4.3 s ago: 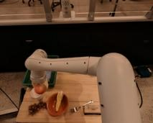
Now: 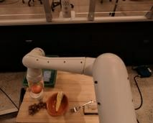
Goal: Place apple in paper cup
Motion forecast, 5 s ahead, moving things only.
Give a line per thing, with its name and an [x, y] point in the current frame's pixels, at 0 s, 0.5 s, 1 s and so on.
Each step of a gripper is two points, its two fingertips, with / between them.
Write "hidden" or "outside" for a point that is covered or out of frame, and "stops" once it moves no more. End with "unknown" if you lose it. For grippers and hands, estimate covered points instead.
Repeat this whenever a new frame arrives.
robot's right gripper: [38, 90]/[31, 90] [36, 90]/[32, 90] [36, 90]/[31, 90] [36, 90]/[32, 90] [36, 90]/[32, 90] [36, 90]/[32, 90] [36, 90]/[33, 90] [36, 90]/[34, 90] [36, 90]/[34, 90] [40, 88]/[30, 90] [43, 86]/[24, 89]

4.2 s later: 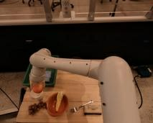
red apple: [38, 88] [36, 86] [35, 86] [38, 93] stops
robot's right gripper: [36, 90]/[33, 90] [42, 87]/[28, 89] [43, 86]/[24, 89] stops

